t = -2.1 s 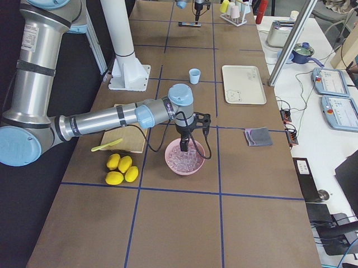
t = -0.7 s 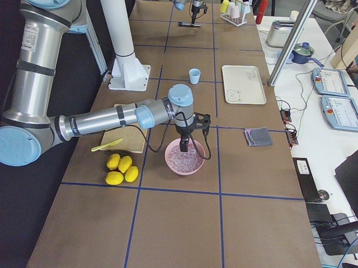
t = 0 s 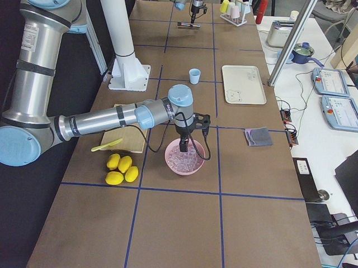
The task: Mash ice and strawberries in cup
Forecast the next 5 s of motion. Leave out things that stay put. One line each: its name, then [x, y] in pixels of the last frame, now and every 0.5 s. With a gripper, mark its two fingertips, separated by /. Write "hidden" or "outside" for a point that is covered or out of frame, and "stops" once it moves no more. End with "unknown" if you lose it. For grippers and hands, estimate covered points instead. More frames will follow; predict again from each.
metal muddler with black tip: [189, 25] [195, 24] [199, 27] [197, 39] [197, 49] [199, 54] [200, 56] [199, 59] [198, 62] stops
robot's left gripper: [192, 26]/[192, 27] [198, 24]/[198, 25] [204, 30]/[202, 31] [202, 38]/[199, 38] [201, 49]/[198, 50] [203, 52]/[200, 53] [203, 55]/[200, 57] [202, 58]/[199, 60] [201, 62]/[198, 63] stops

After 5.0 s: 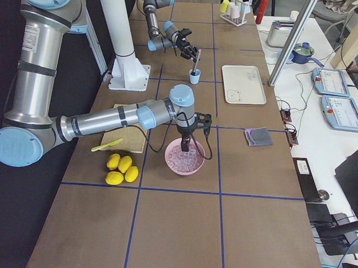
metal muddler with black tip: [196, 63] [194, 50] [194, 39] [198, 33] [201, 28] [198, 23] [195, 20] [194, 21] [193, 22] stops
robot's left gripper: [200, 60]/[197, 62] [199, 49]/[196, 51] [197, 39]/[194, 41] [199, 40]/[197, 42] [206, 26]/[205, 27] [202, 21]/[201, 22] [198, 20]/[197, 22] [197, 20]/[197, 22] [196, 22]/[196, 24] stops

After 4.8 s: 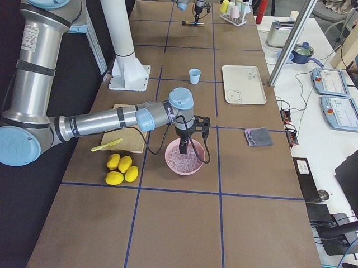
robot's left gripper: [196, 23]/[196, 25] [195, 24]/[195, 26] [195, 23]/[195, 26] [196, 20]/[195, 25] [196, 14]/[194, 18] [197, 5]/[195, 9] outside/[196, 2] outside outside outside outside
robot's right gripper: [188, 136]/[185, 152] [188, 136]/[185, 152] [188, 136]/[185, 152] [188, 136]/[185, 152] [188, 137]/[185, 153] [187, 139]/[185, 156] [186, 145]/[185, 162] [184, 157]/[184, 175] [178, 166]/[179, 186] [177, 168]/[178, 188] [177, 170]/[177, 190]

